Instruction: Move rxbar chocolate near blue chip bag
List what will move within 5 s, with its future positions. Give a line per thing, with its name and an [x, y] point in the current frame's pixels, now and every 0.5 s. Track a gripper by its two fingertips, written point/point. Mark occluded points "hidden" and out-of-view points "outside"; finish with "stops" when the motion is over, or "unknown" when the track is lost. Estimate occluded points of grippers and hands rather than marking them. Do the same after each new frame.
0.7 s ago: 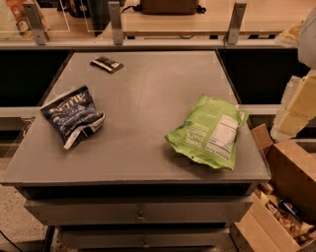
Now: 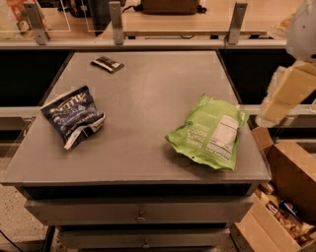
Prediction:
robot gripper with yellow fingers: [261, 123]/[270, 33] [223, 104]/[235, 27] [185, 84]/[200, 21] [157, 71]/[175, 18] [149, 70]/[170, 21] [139, 69]/[163, 26] [129, 69]/[154, 33] [120, 70]/[146, 38] [115, 69]/[140, 41] [109, 70]/[133, 44] [104, 72]/[126, 47]

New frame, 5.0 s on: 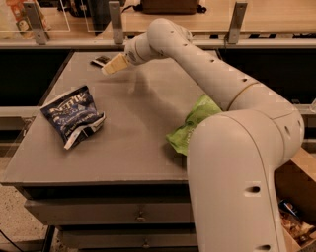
dark chocolate rxbar: [107, 64] [107, 64] [106, 64] [106, 64] [107, 64] [107, 65] [108, 65] [108, 67] [107, 74] [105, 82] [104, 86]
robot gripper with yellow fingers: [104, 72]/[126, 47] [97, 76]/[119, 51] [96, 75]/[114, 54] [97, 71]/[110, 57] [99, 68]/[109, 58] [102, 66]/[108, 59] [104, 64]/[107, 61] [106, 65]/[108, 62] [105, 71]/[107, 68] [103, 79]/[105, 76] [102, 83]/[104, 80]

